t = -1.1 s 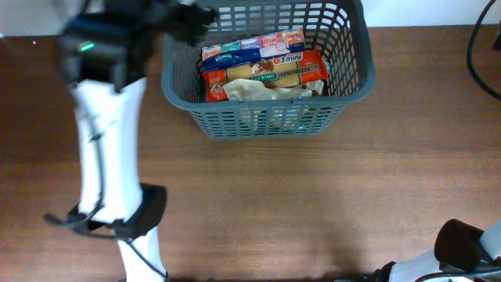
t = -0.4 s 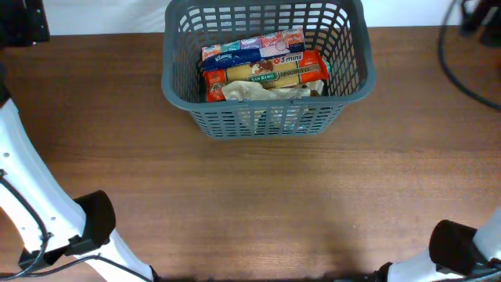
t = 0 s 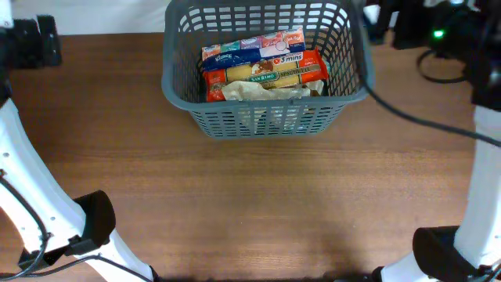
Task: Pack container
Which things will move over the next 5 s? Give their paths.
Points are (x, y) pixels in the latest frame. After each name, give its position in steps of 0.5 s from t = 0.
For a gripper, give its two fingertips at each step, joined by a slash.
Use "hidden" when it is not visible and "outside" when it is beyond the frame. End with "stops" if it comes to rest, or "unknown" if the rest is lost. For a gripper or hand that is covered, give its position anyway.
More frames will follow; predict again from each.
robot's left gripper: outside/(51, 36) outside/(57, 48) outside/(57, 48) outside/(57, 48) outside/(57, 49) outside/(57, 49) outside/(57, 49) outside/(57, 49) outside/(63, 33) (83, 101)/(144, 110) (112, 148)/(163, 151)
robot's right gripper: (350, 10)/(398, 2) (323, 25)/(371, 11) (369, 25)/(432, 14) (427, 123)/(497, 123) (371, 174)/(417, 175) (364, 175)/(406, 175) stops

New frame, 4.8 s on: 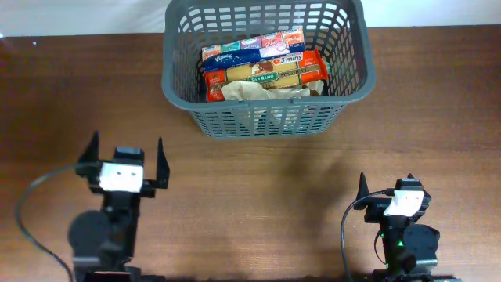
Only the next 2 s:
robot's left gripper: (104, 134)/(158, 139) (119, 161)/(167, 162) (113, 166)/(161, 165) (124, 174)/(168, 175) (124, 174)/(168, 175)

